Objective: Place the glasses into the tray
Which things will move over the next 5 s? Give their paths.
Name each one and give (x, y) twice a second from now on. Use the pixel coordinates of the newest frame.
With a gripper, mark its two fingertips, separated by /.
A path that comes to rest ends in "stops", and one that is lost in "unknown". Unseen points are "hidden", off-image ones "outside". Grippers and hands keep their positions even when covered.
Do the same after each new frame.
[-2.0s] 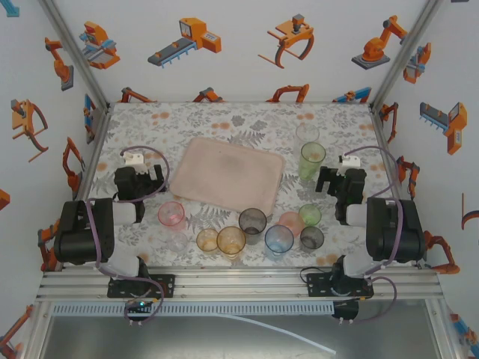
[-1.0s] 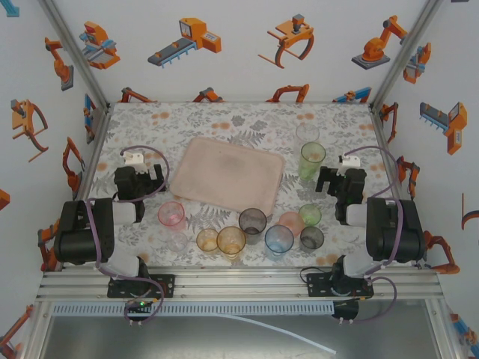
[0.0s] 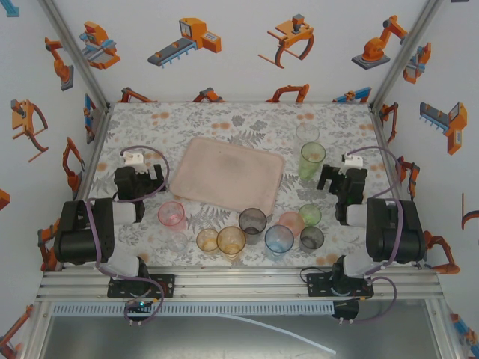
tall green glass: (311, 160) (311, 160) (311, 160) (311, 160) (311, 160) (311, 160) (311, 161) (308, 163) (305, 165) (291, 171) (267, 180)
robot's left gripper: (136, 169)/(161, 168) (136, 169)/(161, 168) (131, 156)/(156, 153) (103, 120)/(134, 122) (110, 149)/(141, 157) (116, 163)/(147, 171) (121, 170)/(150, 177) (119, 172)/(149, 181) (117, 172)/(147, 180) stops
robot's right gripper: (327, 168)/(353, 172) (345, 161)/(372, 171) (367, 136)/(392, 154) (365, 129)/(383, 141) (332, 148)/(347, 153) (324, 148)/(337, 151) (322, 151)/(329, 152) (325, 151)/(327, 152) (327, 151)/(329, 152) (306, 151)/(308, 151) (275, 164)/(277, 163)

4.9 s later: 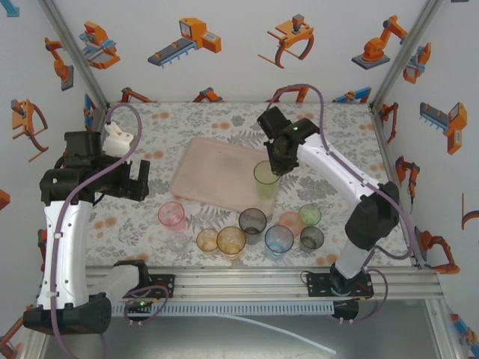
tall green glass: (267, 179) (265, 184) (263, 188) stops
robot's left gripper: (117, 170)/(148, 177) (118, 170)/(148, 177) (118, 170)/(148, 177) (118, 170)/(148, 177) (117, 170)/(148, 178) (117, 170)/(148, 178) (121, 169)/(150, 176) (129, 164)/(157, 173) (130, 160)/(158, 168) stops
robot's right gripper: (279, 161)/(280, 161) (273, 171)/(275, 171) (274, 173)/(276, 173) (274, 173)/(277, 173) (269, 171)/(277, 170) (269, 167)/(279, 166) (290, 173)/(299, 173) (300, 210)/(309, 210) (290, 221)/(299, 220) (285, 223)/(294, 221) (286, 222)/(293, 220)

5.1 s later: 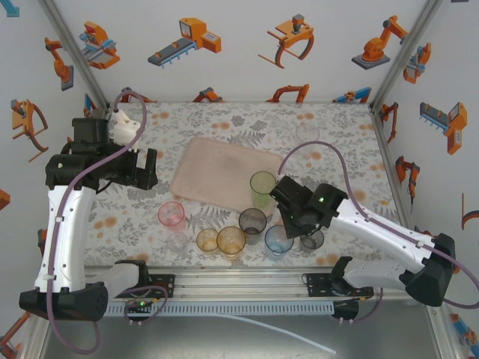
tall blue glass: (278, 242) (278, 242) (278, 241) (280, 239) (282, 237) (285, 227) (293, 188) (293, 153) (284, 146) (280, 156) (276, 160)
robot's left gripper: (128, 159)/(157, 167) (128, 159)/(157, 167) (127, 159)/(156, 167) (127, 159)/(156, 167) (126, 159)/(155, 167) (126, 158)/(155, 167) (125, 158)/(155, 167) (128, 155)/(157, 165) (141, 158)/(166, 170) stops
robot's right gripper: (286, 222)/(293, 221) (287, 223)/(291, 222) (289, 222)/(289, 222) (292, 222)/(292, 222) (290, 219)/(290, 219) (297, 210)/(297, 210) (312, 167)/(312, 167) (312, 134)/(312, 134) (299, 129)/(299, 129) (295, 139)/(295, 139) (290, 144)/(290, 144)

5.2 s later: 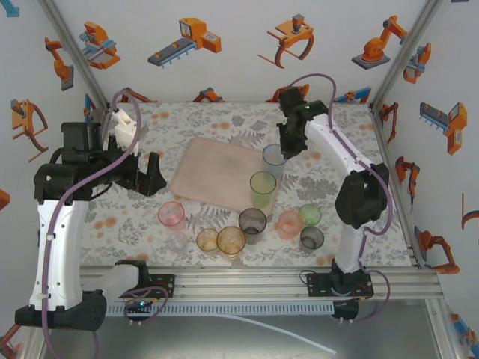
robot's right gripper: (288, 146)/(288, 146) (285, 150)/(285, 150) (282, 152)/(284, 152) (280, 154)/(286, 153) (279, 149)/(285, 148) (283, 138)/(291, 137) (325, 121)/(335, 123) (322, 123)/(330, 125) (319, 124)/(327, 126) (319, 127)/(326, 129) (321, 130)/(326, 131)

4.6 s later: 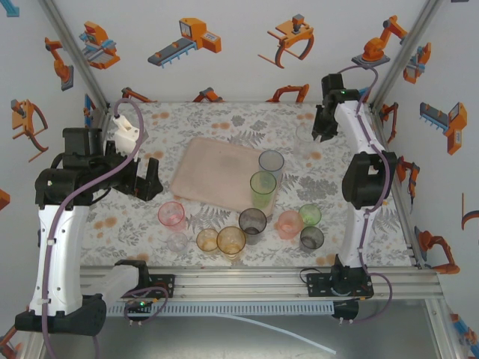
tall clear glass: (305, 140) (307, 141) (306, 141) (306, 140) (303, 136) (291, 134) (281, 138) (279, 143) (279, 147) stops
robot's right gripper: (320, 128)/(326, 130) (322, 131)/(325, 132) (323, 131)/(324, 131) (323, 129)/(324, 129) (323, 124)/(325, 124) (306, 120)/(307, 121) (296, 124)/(297, 124) (293, 128)/(294, 128) (292, 134)/(293, 134) stops

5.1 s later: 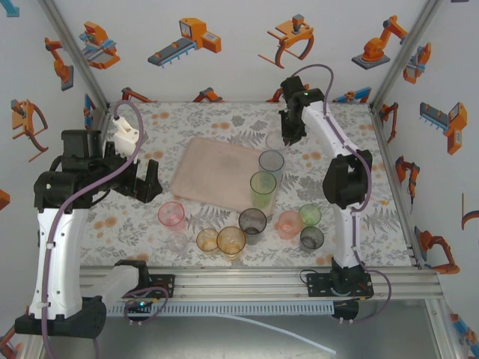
robot's left gripper: (135, 162)/(162, 175) (135, 162)/(162, 176) (135, 162)/(162, 176) (135, 162)/(162, 176) (149, 163)/(172, 178) (188, 172)/(204, 192) (200, 186)/(216, 204) (200, 185)/(217, 203) (181, 167)/(202, 183) (175, 166)/(197, 182) (174, 166)/(196, 181)
robot's right gripper: (287, 134)/(291, 134) (286, 132)/(292, 132) (287, 129)/(293, 129) (295, 111)/(302, 111) (322, 135)/(331, 136) (318, 186)/(326, 187) (279, 198)/(287, 198) (266, 196)/(275, 196) (261, 201)/(269, 200) (260, 204)/(268, 204) (266, 206)/(268, 206)

